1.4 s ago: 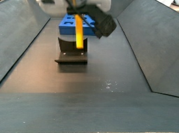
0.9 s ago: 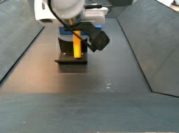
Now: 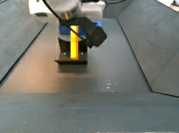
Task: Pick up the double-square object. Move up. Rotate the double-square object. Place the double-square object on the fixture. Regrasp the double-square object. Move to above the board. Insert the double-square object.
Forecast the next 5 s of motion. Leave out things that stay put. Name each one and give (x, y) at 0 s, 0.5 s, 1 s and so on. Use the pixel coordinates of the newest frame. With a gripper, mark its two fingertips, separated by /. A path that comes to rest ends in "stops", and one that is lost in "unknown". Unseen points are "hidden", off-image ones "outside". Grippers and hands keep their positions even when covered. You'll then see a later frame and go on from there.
gripper: (64, 25)/(84, 24) (62, 11)/(84, 11) outside outside outside outside outside outside outside (60, 4)/(83, 2) (61, 19)/(83, 17)

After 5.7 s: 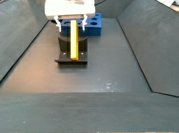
yellow double-square peg: (74, 40) (72, 36) (73, 25) (74, 16) (77, 8) (84, 4) (93, 1) hidden hidden hidden hidden
gripper: (63, 33)/(83, 32) (68, 29)/(78, 28) (68, 17)/(79, 16) (67, 2)/(79, 1) outside outside outside outside outside outside outside

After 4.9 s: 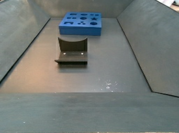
yellow double-square peg: hidden (85, 0) (82, 3) (79, 3) (77, 4) (75, 4) (73, 4) (72, 3) stops

